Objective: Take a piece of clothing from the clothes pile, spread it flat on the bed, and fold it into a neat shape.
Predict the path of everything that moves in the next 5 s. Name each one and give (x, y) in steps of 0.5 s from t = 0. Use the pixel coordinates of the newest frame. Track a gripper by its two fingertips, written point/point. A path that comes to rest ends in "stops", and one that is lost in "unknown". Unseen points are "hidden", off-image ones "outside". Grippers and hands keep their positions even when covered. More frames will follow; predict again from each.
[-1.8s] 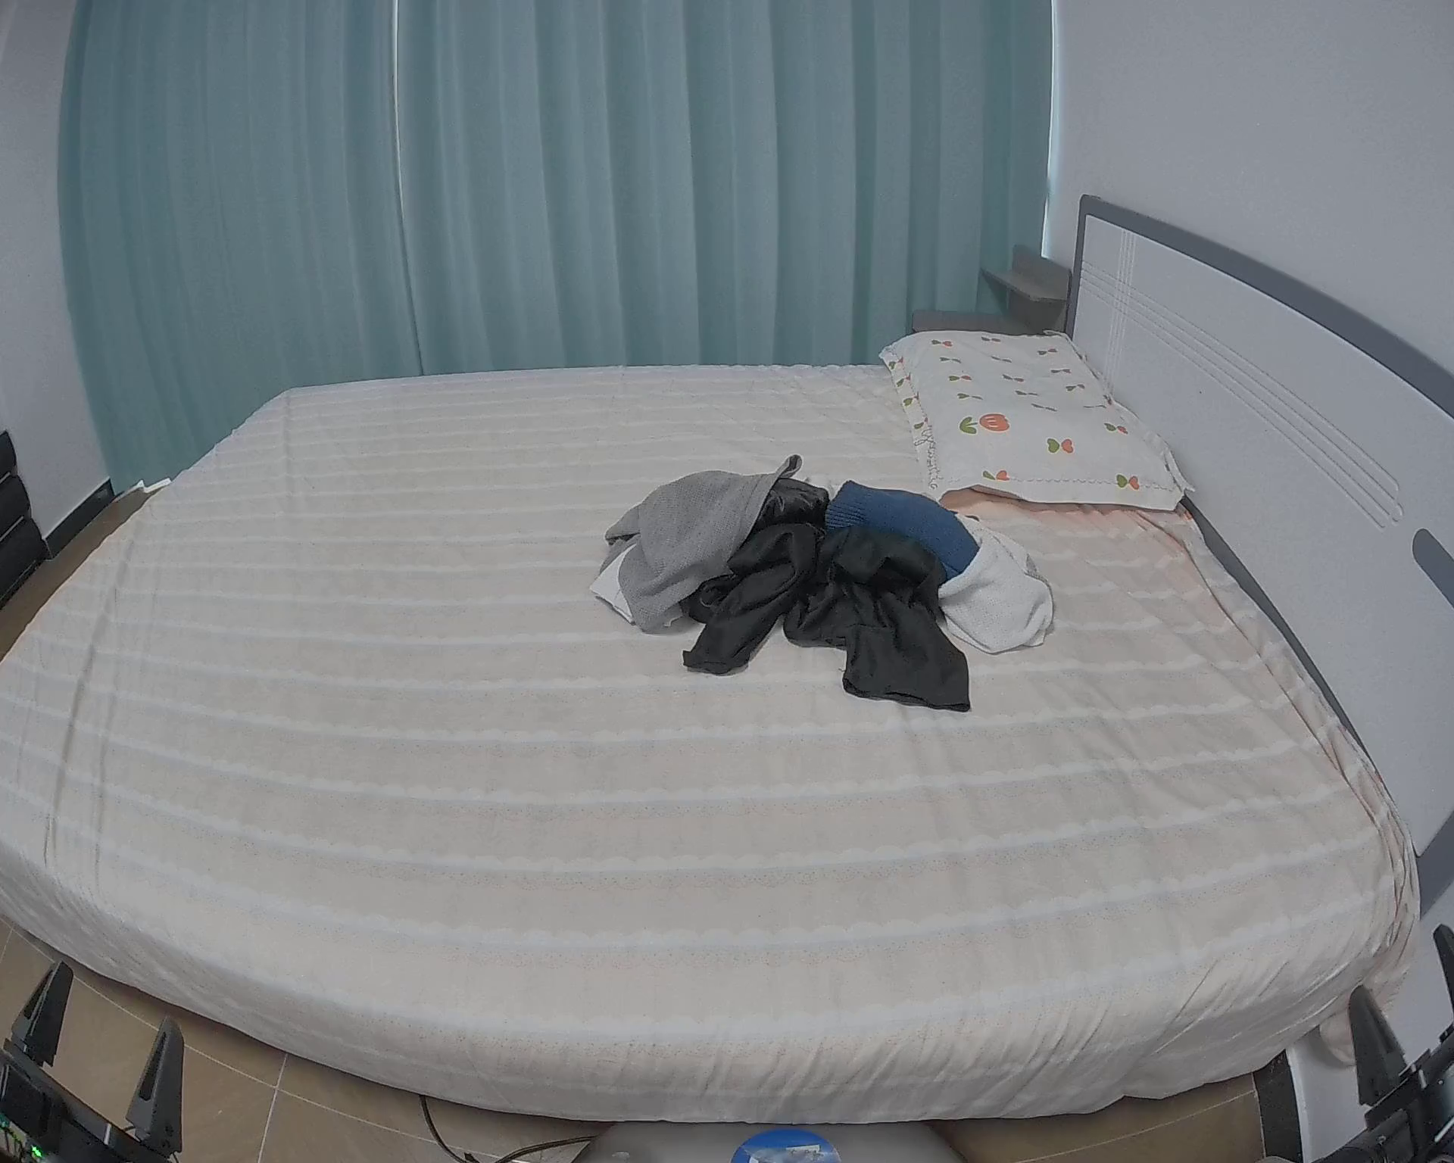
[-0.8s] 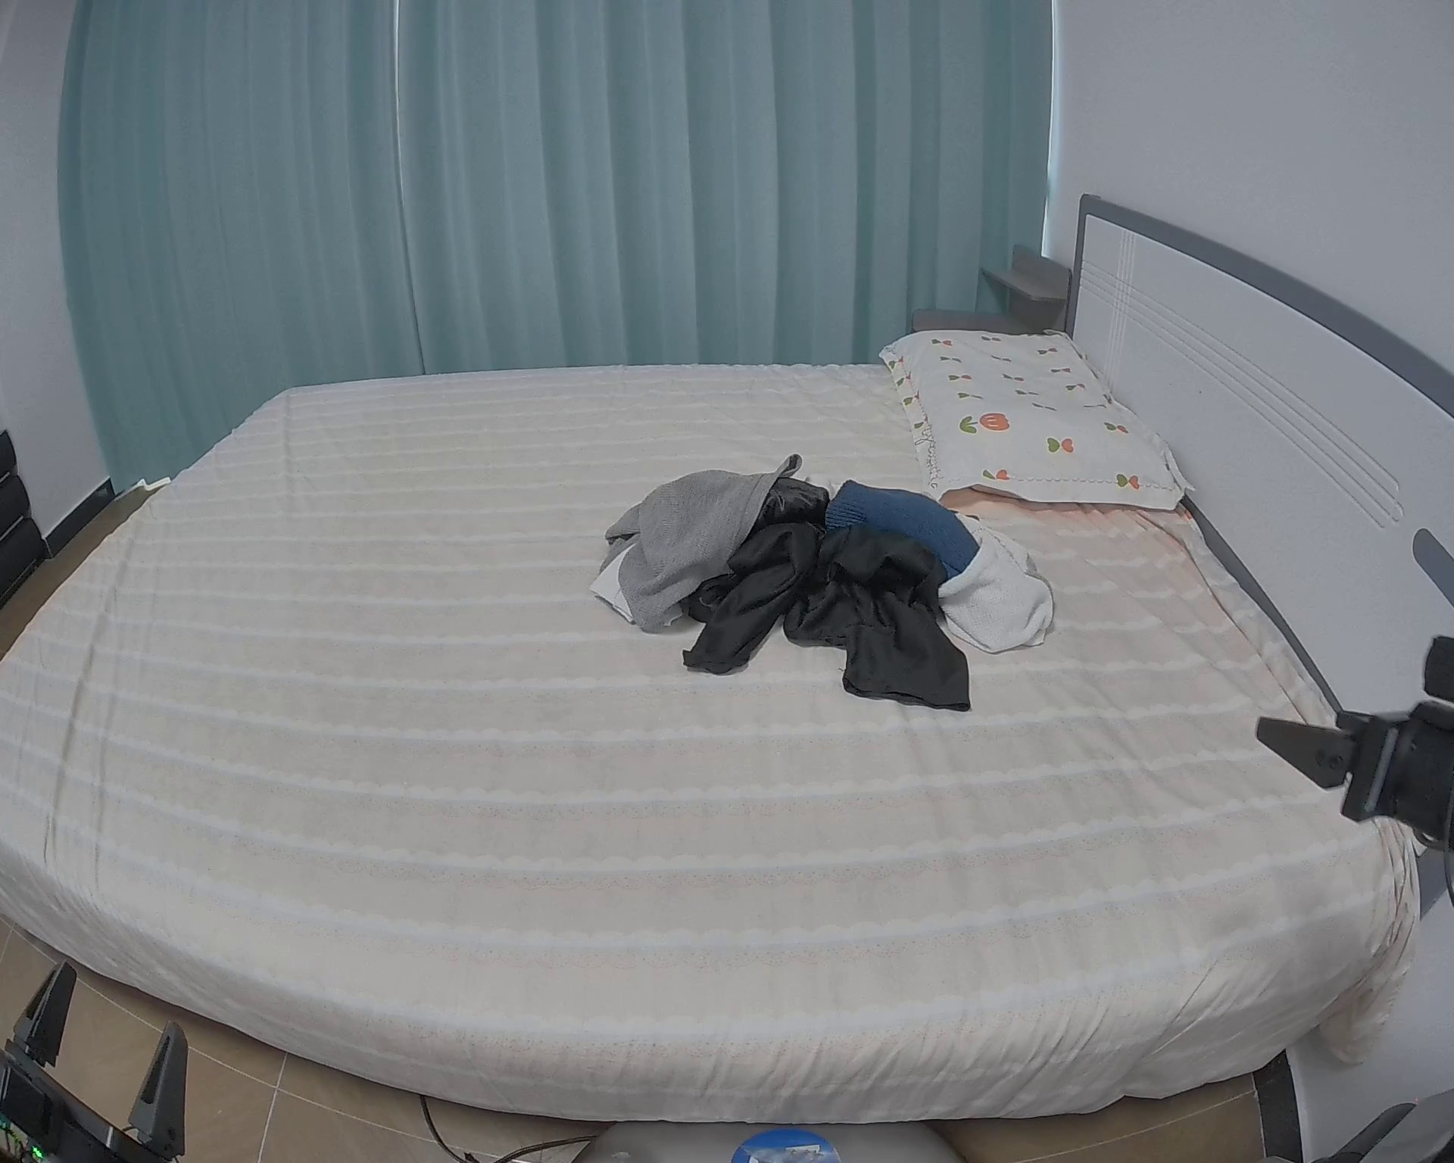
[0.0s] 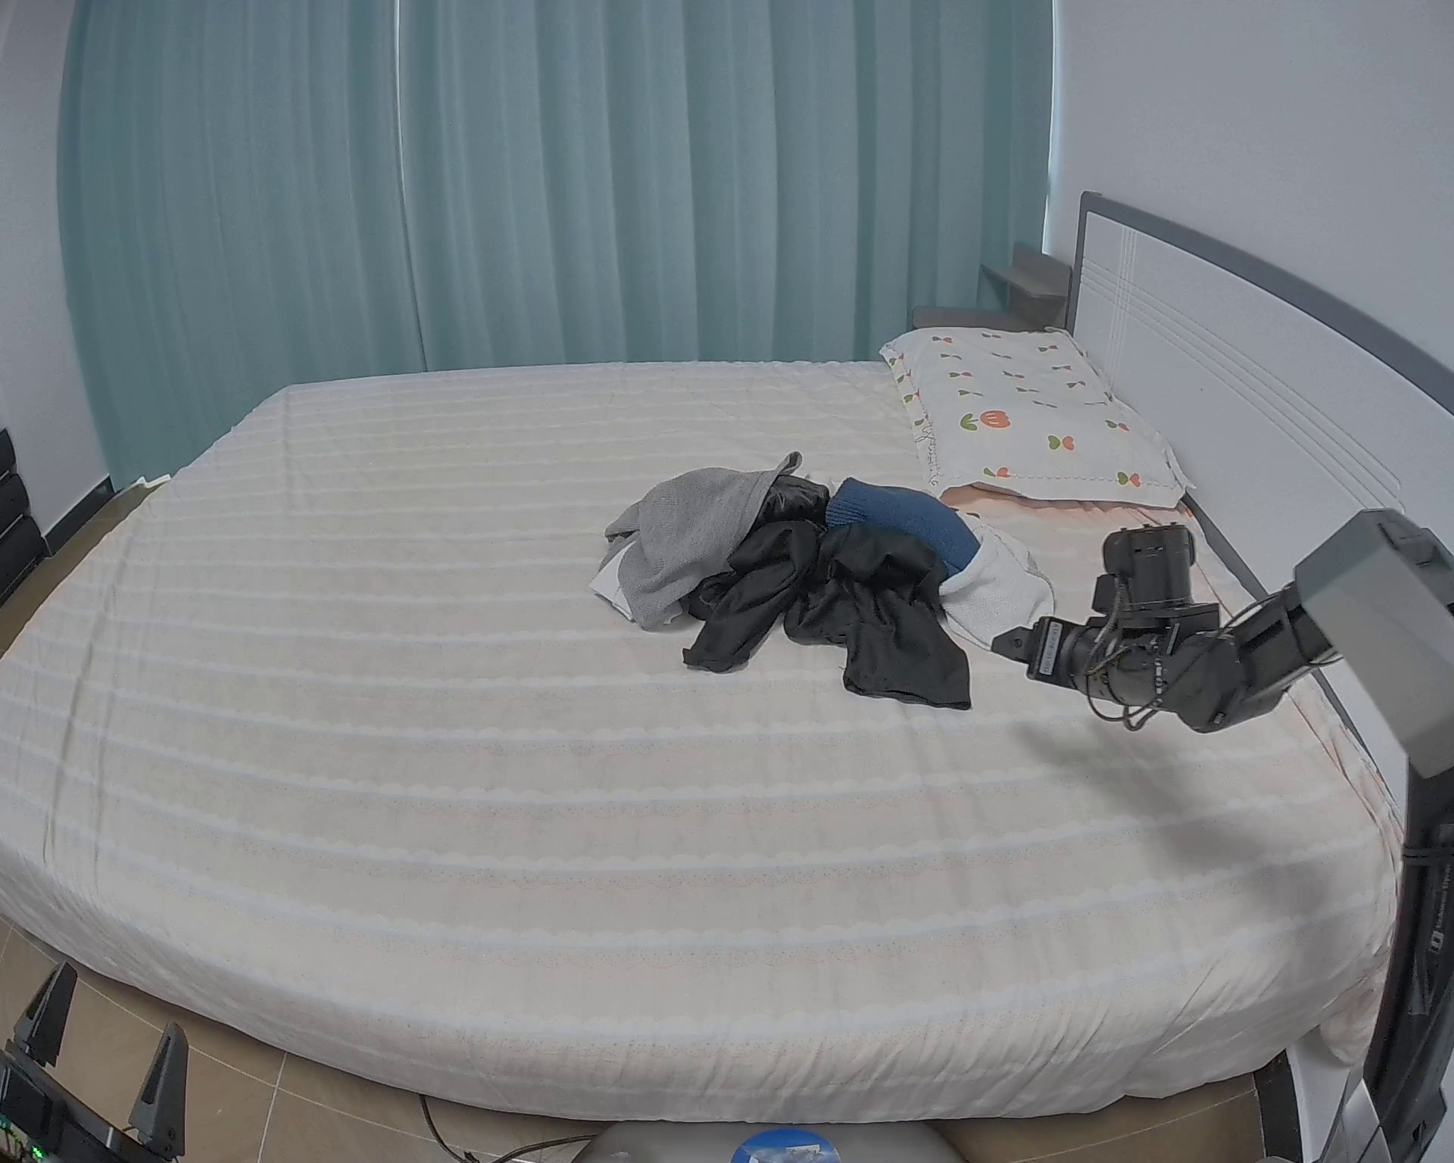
black T-shirt: (836, 607) (836, 607) (837, 606) (838, 607) (842, 616) (865, 620) (930, 592) stops
robot's left gripper: (74, 969)/(177, 1027) (74, 969)/(177, 1027) (74, 969)/(177, 1027) (74, 969)/(177, 1027) (74, 969)/(175, 1026) (26, 923)/(120, 988) (58, 770)/(149, 833) (336, 770)/(450, 803) (572, 783)/(689, 807) (645, 773)/(753, 792) (688, 720)/(776, 728)
robot's right gripper: (992, 633)/(1074, 658) (917, 661)/(991, 695) (931, 686)/(938, 689) (934, 683)/(939, 687) (957, 696)/(962, 700) (999, 506)/(1003, 512) (1023, 357)/(1026, 365) (1031, 331)/(1034, 339) (1047, 326)/(1050, 334) (1049, 314)/(1052, 322) (1049, 303)/(1052, 311)

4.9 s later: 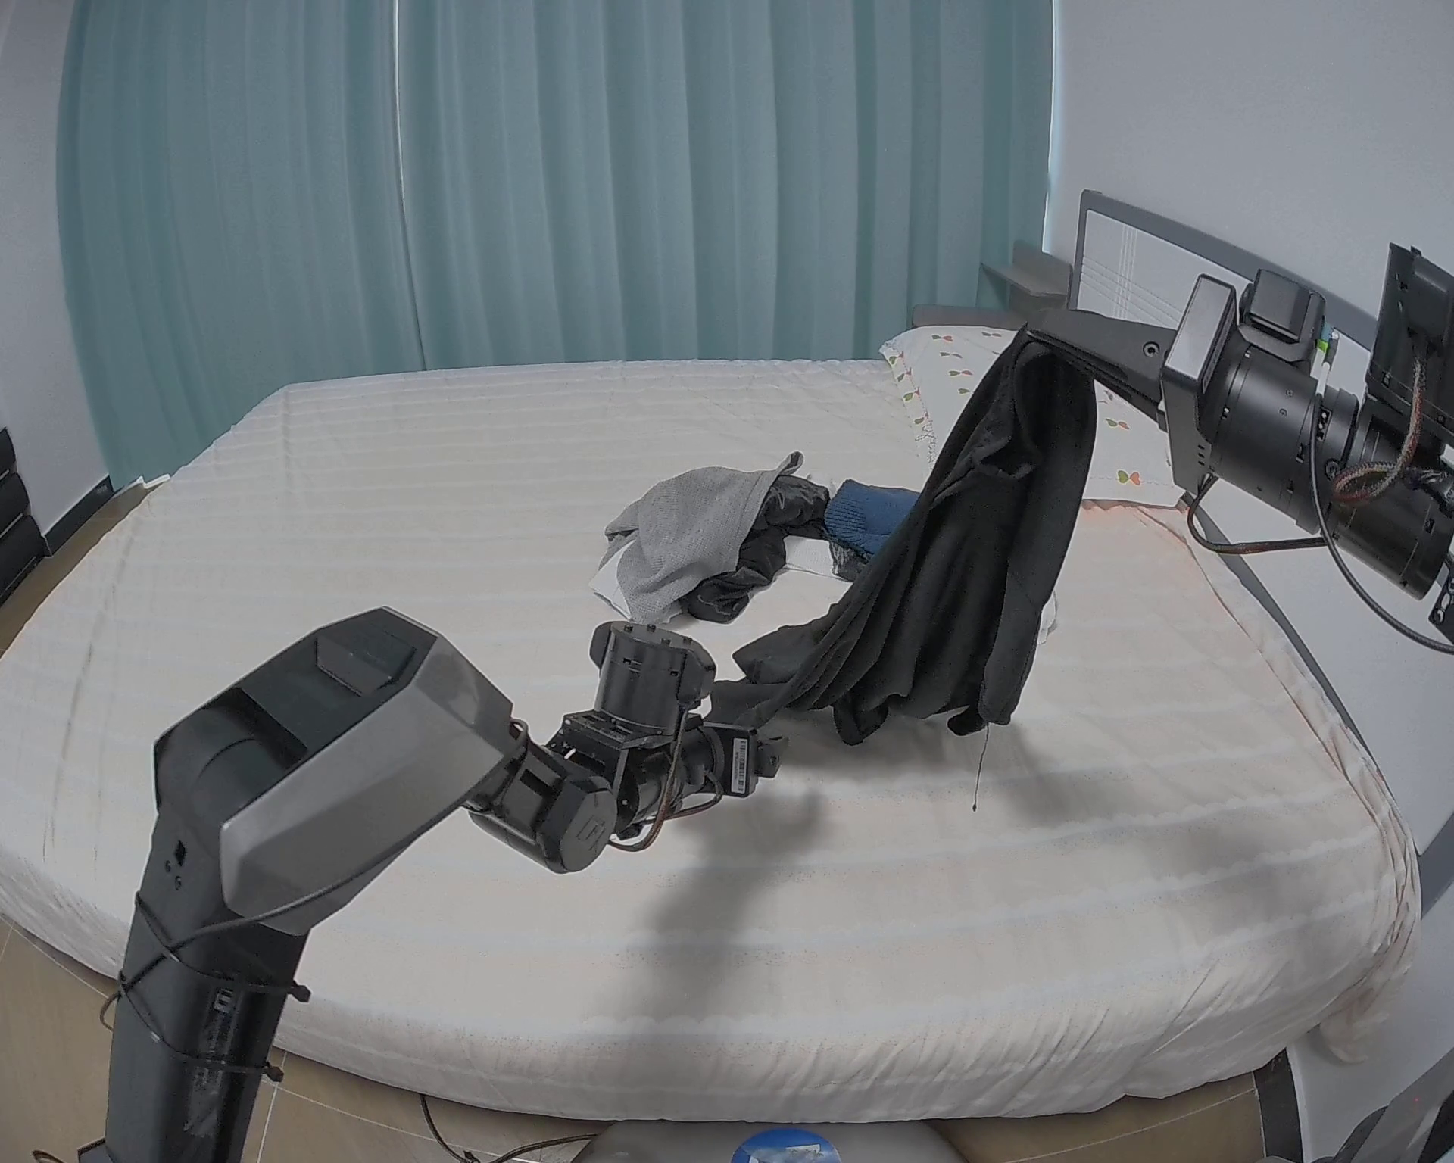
black T-shirt: (941, 577) (907, 598) (874, 619) (850, 657) (840, 720) (835, 751) (837, 740) (838, 738) (856, 738) (872, 747) (882, 759)
robot's left gripper: (679, 726)/(780, 737) (715, 732)/(721, 731) (631, 575)/(637, 572) (541, 563)/(546, 557) (547, 717)/(551, 711) (553, 748)/(558, 742) (547, 739)/(551, 734) (526, 713)/(530, 707) (517, 703)/(521, 697) stops
robot's right gripper: (1048, 303)/(1051, 311) (1056, 330)/(1059, 337) (1013, 397)/(1017, 404) (1034, 437)/(1038, 443) (1010, 587)/(1014, 592) (1004, 624)/(1008, 629) (997, 631)/(1001, 636) (1001, 627)/(1005, 632) (1008, 601)/(1012, 607) (1013, 597)/(1017, 603) (1019, 589)/(1023, 595)

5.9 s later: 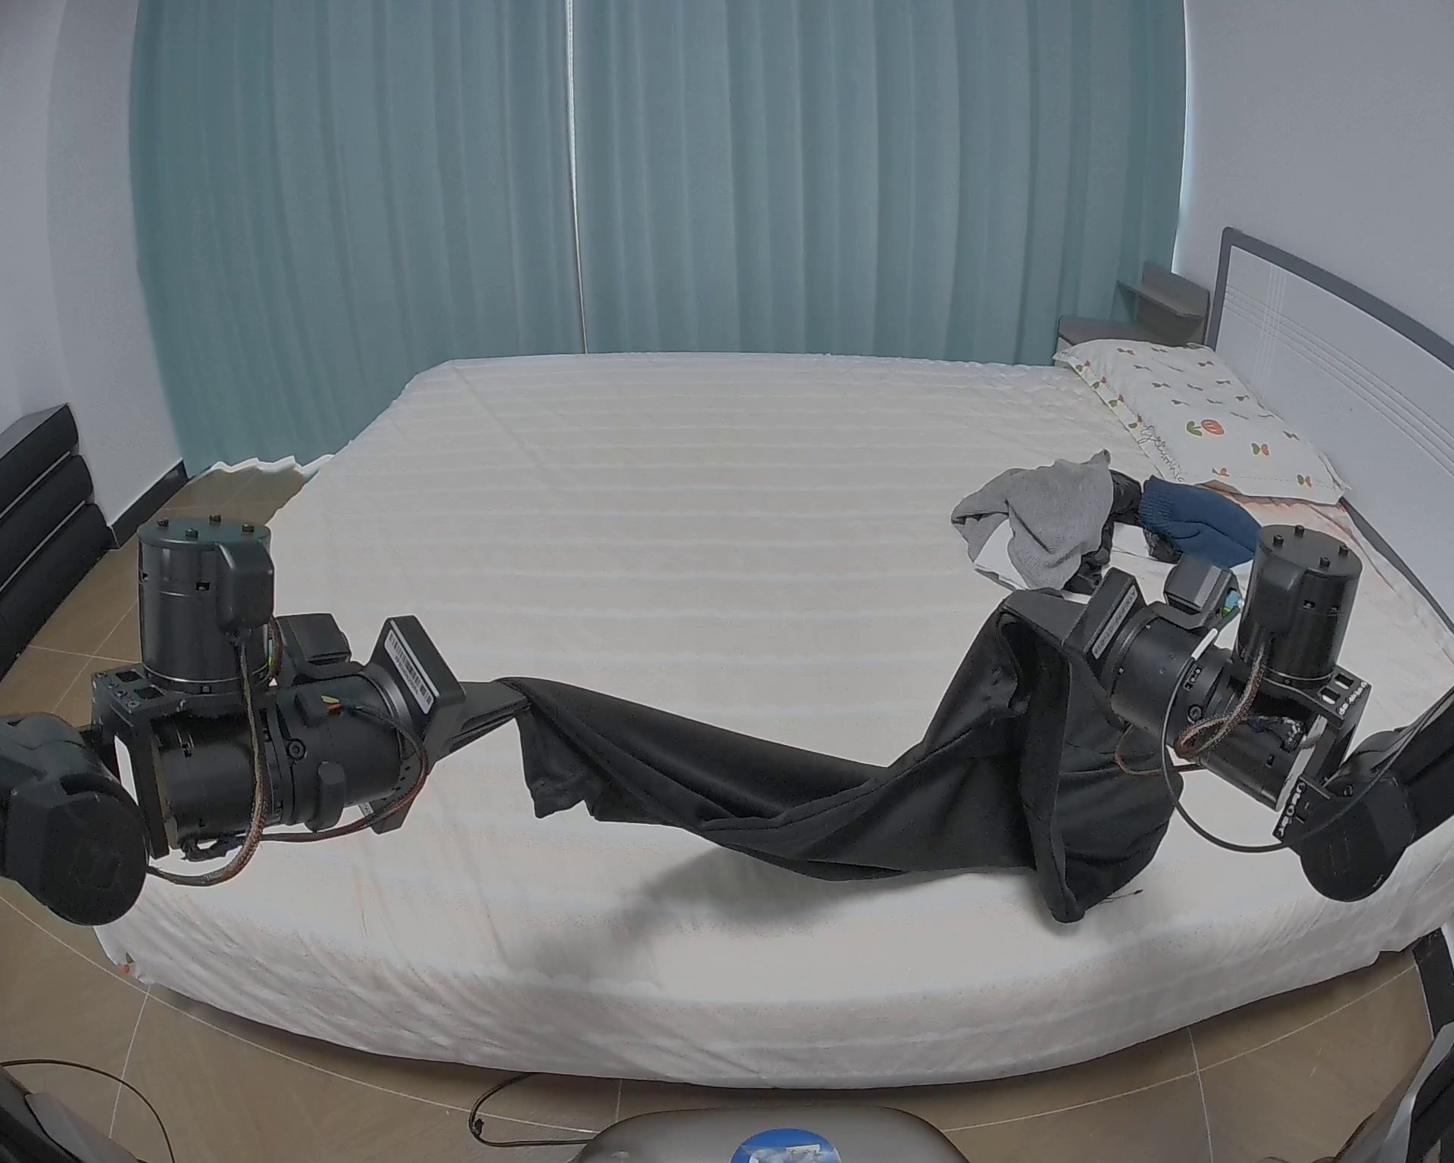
black T-shirt: (900, 781) (890, 771) (867, 736) (809, 617) (797, 569) (804, 646) (794, 718) (785, 768) (777, 811) (779, 826) (780, 845)
robot's left gripper: (516, 706)/(519, 700) (521, 707)/(525, 701) (472, 657)/(476, 650) (351, 406)/(354, 395) (400, 329)/(403, 320) (483, 439)/(486, 433) (533, 565)/(536, 560) (531, 630)/(561, 584) (499, 711)/(553, 630) (478, 783)/(536, 697) (469, 809)/(523, 718)
robot's right gripper: (1022, 587)/(1026, 592) (1014, 591)/(1018, 597) (1080, 504)/(1083, 511) (1245, 172)/(1247, 182) (1174, 113)/(1178, 122) (1082, 236)/(1086, 242) (1016, 435)/(1020, 440) (974, 537)/(1008, 571) (1000, 587)/(1060, 646) (1014, 611)/(1062, 684) (994, 643)/(1039, 719)

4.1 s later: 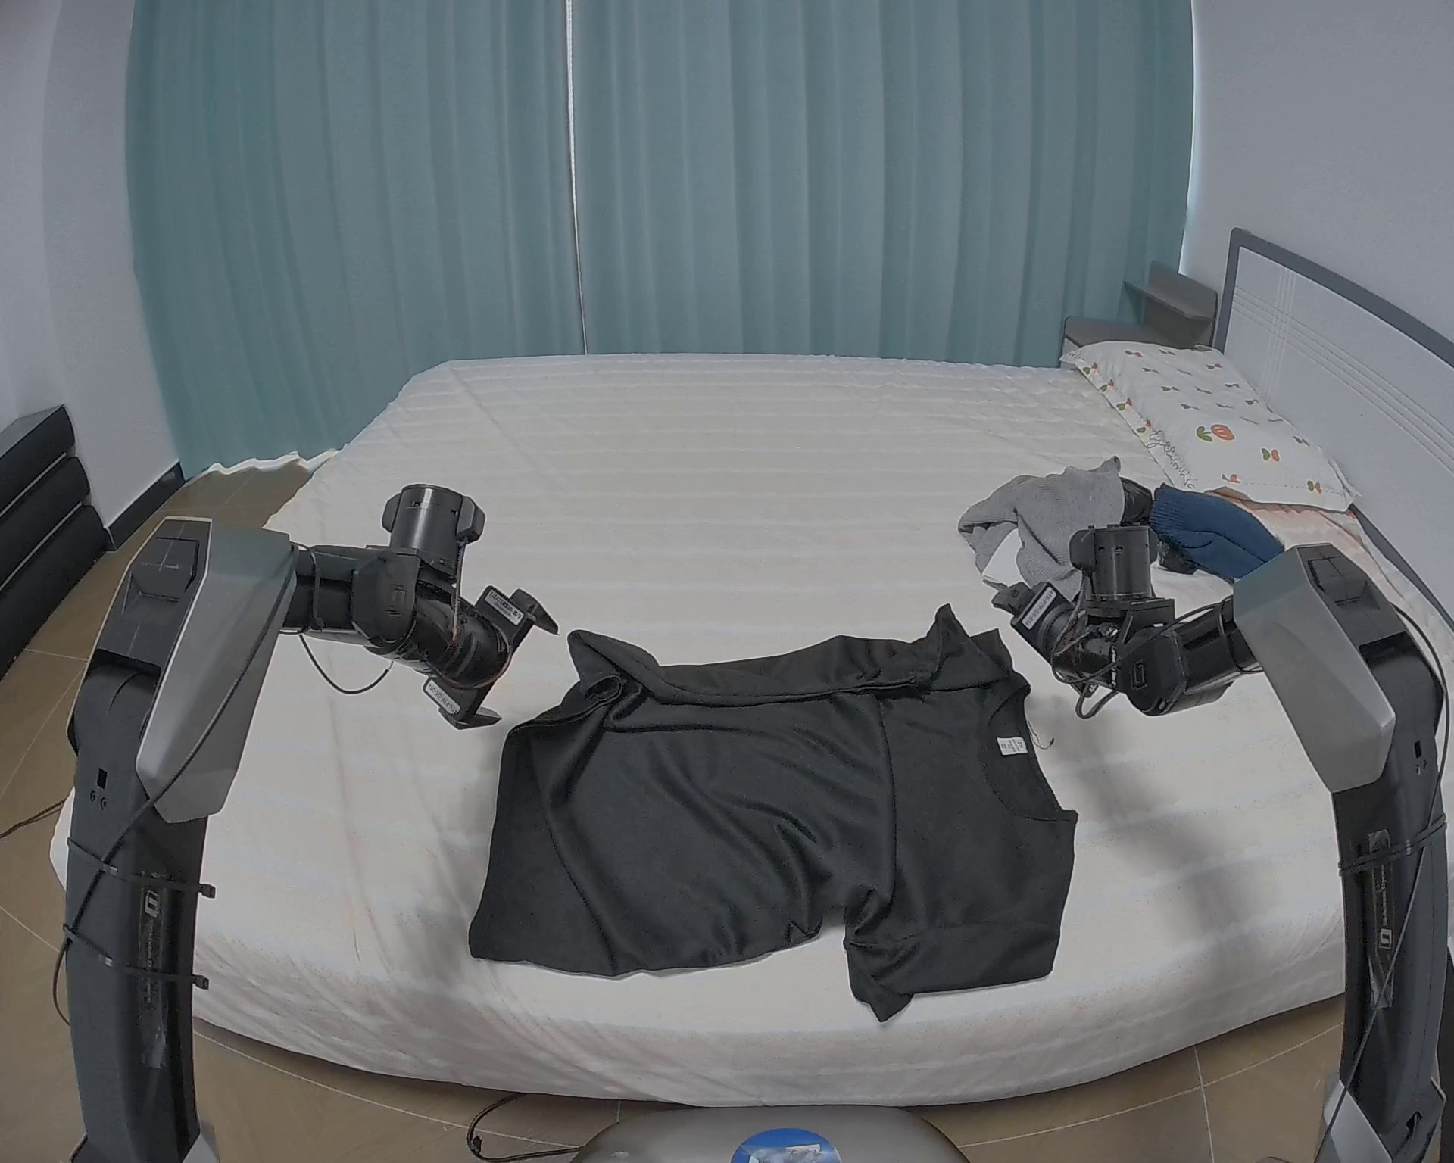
black T-shirt: (777, 811) (779, 830) (781, 849) (782, 865) (782, 878) (782, 892) (785, 881) (786, 876) (785, 876) (781, 867) (769, 834)
robot's left gripper: (497, 720)/(553, 638) (474, 797)/(532, 710) (468, 809)/(522, 718) (465, 811)/(519, 719) (466, 813)/(521, 722) (467, 806)/(521, 715) (487, 727)/(540, 641) (548, 738)/(608, 663) (571, 751)/(608, 709) (544, 694)/(547, 689) (492, 613)/(496, 608)
robot's right gripper: (1006, 598)/(1064, 659) (1014, 618)/(1061, 692) (984, 647)/(1031, 723) (946, 651)/(998, 723) (911, 656)/(964, 725) (930, 673)/(933, 677) (952, 581)/(955, 585) (952, 594)/(955, 597) (950, 595)/(953, 599) (951, 593)/(954, 596) (963, 532)/(966, 535)

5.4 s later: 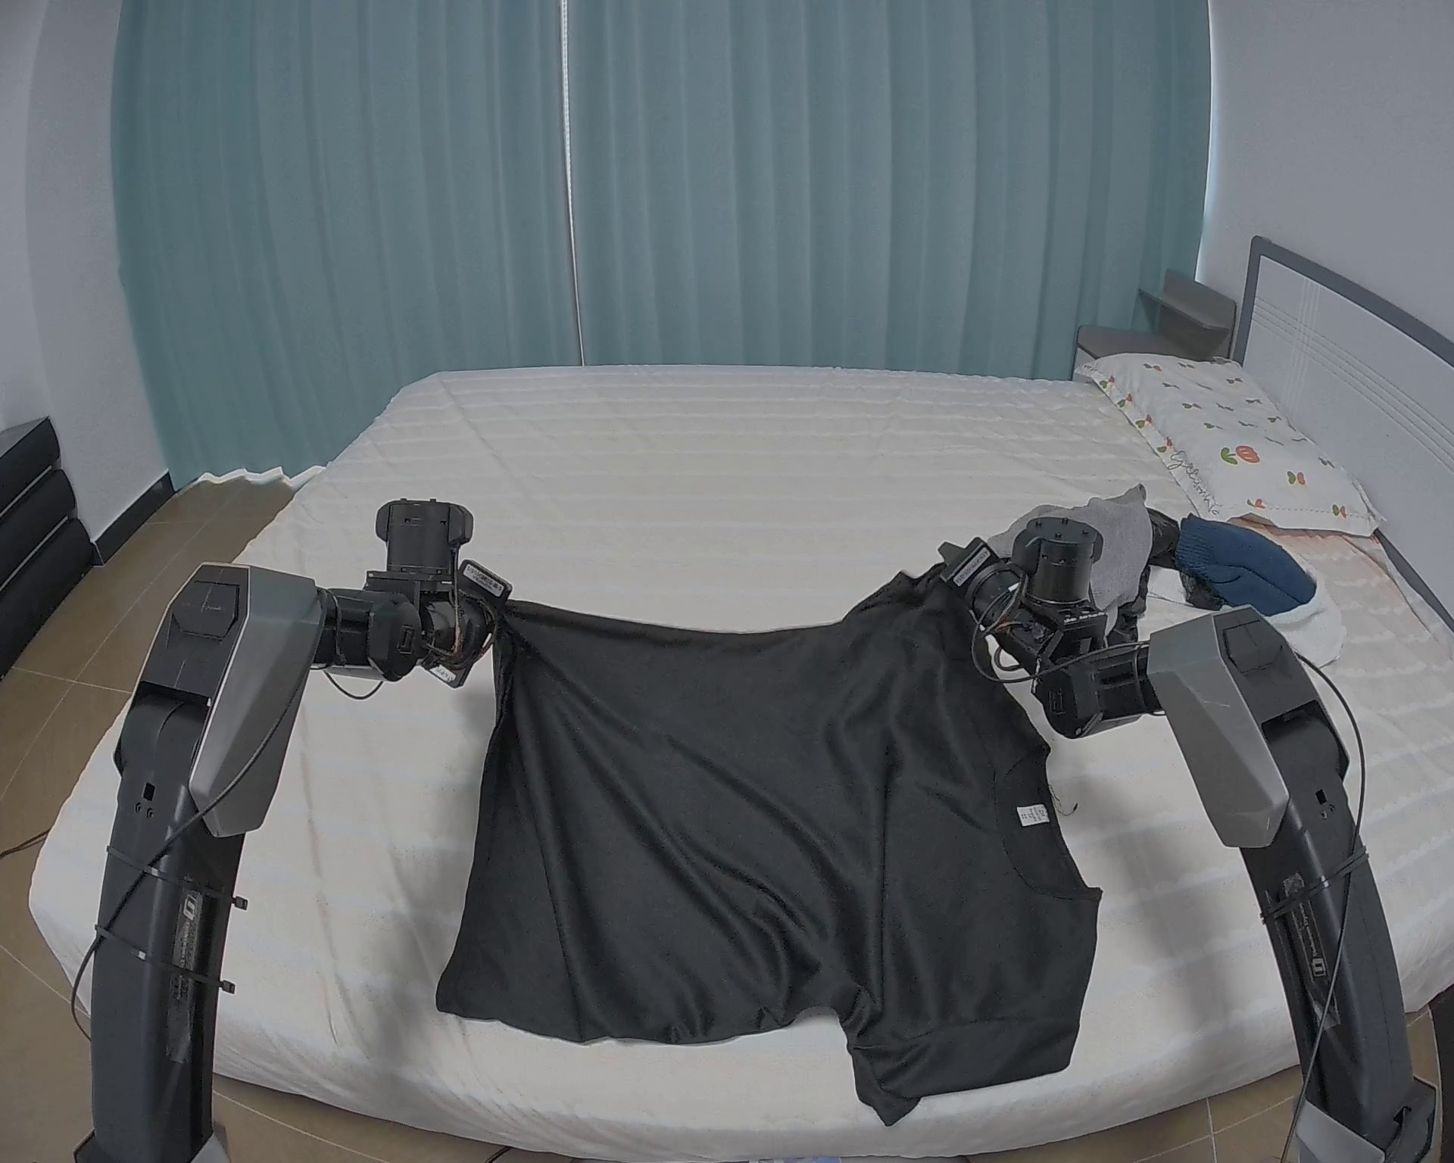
black T-shirt: (766, 827) (767, 834) (768, 841) (768, 841) (768, 838) (766, 804) (759, 798) (743, 806) stops
robot's left gripper: (486, 633)/(497, 612) (466, 687)/(509, 608) (443, 724)/(499, 648) (430, 788)/(489, 704) (442, 893)/(503, 807) (444, 923)/(507, 838) (443, 937)/(507, 853) (413, 950)/(484, 877) (430, 950)/(488, 897) (432, 931)/(437, 927) (372, 893)/(376, 889)
robot's right gripper: (940, 540)/(973, 575) (936, 584)/(992, 637) (969, 619)/(1026, 679) (1002, 659)/(1059, 726) (1029, 757)/(1091, 822) (1019, 800)/(1085, 860) (1017, 808)/(1084, 867) (1009, 821)/(1079, 878) (1008, 827)/(1077, 883) (1009, 866)/(1085, 910) (994, 901)/(1071, 940)

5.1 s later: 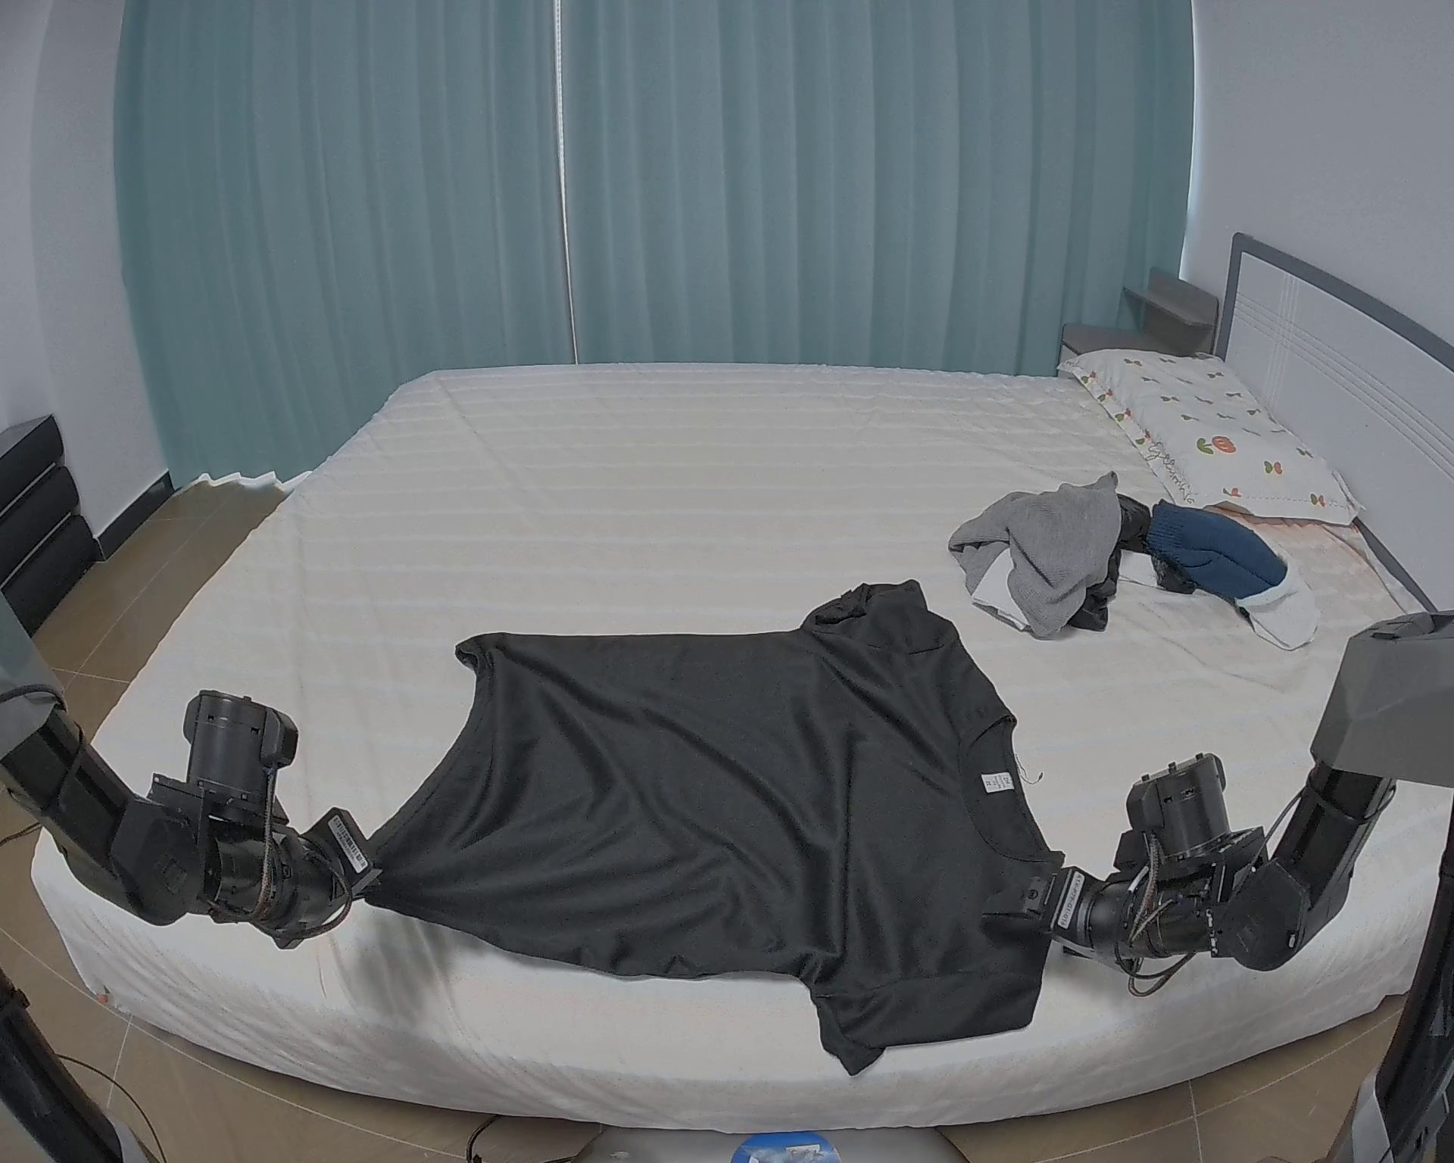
black T-shirt: (741, 806) (740, 796) (738, 781) (736, 762) (736, 760) (736, 761) (736, 761) (739, 779) (739, 816) (736, 845) (734, 856)
robot's left gripper: (368, 885)/(373, 881) (361, 865)/(365, 861) (350, 815)/(354, 810) (351, 811)/(354, 806) (353, 819)/(357, 814) (354, 827)/(357, 822) (353, 825)/(357, 820) (353, 848)/(357, 843) (351, 948)/(357, 946) (337, 985)/(343, 983) (295, 1010)/(386, 989)
robot's right gripper: (989, 892)/(1063, 932) (1012, 843)/(1015, 845) (1001, 743)/(1004, 746) (980, 703)/(984, 707) (950, 697)/(1011, 747) (934, 802)/(1001, 850) (926, 841)/(959, 859) (1007, 883)/(1011, 885) (1077, 982)/(1081, 983) (1083, 1056)/(1087, 1056) (1041, 1060)/(1131, 1063)

